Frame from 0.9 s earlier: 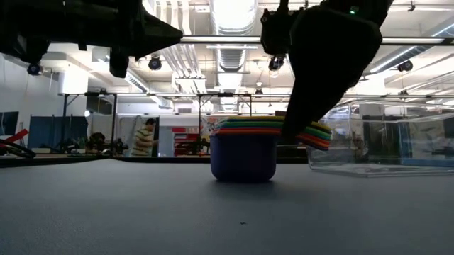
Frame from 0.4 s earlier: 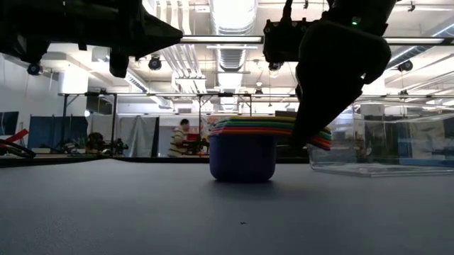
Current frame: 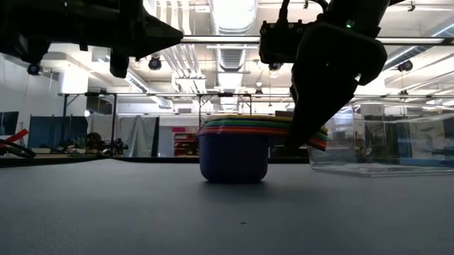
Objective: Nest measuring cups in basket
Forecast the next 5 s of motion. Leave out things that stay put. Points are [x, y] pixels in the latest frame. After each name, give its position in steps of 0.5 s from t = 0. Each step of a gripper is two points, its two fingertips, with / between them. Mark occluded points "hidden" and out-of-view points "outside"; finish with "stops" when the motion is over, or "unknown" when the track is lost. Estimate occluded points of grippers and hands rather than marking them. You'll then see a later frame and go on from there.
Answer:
stack of colorful measuring cups: [248, 145] [266, 90] [299, 58] [352, 80] [373, 119] [366, 142] [367, 145] [371, 146] stops
robot's left gripper: [180, 38]/[181, 36] [180, 38]/[181, 36] [180, 38]/[181, 36] [180, 39]/[181, 36] [180, 39]/[181, 36] [180, 40]/[181, 37] [180, 40]/[181, 37] [181, 42]/[182, 39] [184, 27]/[184, 24] [159, 24]/[159, 22] [141, 43]/[141, 41]
robot's right gripper: [287, 158]/[287, 156] [281, 122]/[279, 124] [332, 62]/[328, 66] [382, 75]/[378, 76] [403, 111]/[397, 111] [396, 132]/[389, 131] [399, 139]/[388, 137] [395, 113]/[381, 113] [352, 29]/[347, 37] outside outside

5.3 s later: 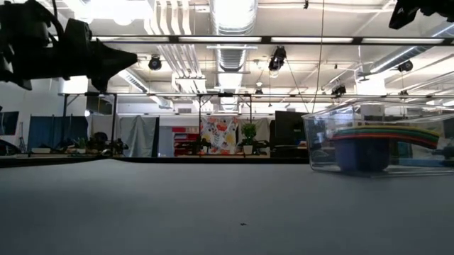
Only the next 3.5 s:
robot's left gripper: [137, 58]/[137, 57] [138, 66]/[138, 65] [140, 74]/[139, 73] [141, 77]/[140, 76] [141, 79]/[141, 78] [142, 82]/[141, 81] [142, 84]/[142, 83] [142, 87]/[142, 86]
robot's right gripper: outside [361, 31]/[361, 31] [358, 50]/[358, 50] [348, 78]/[348, 78] stops

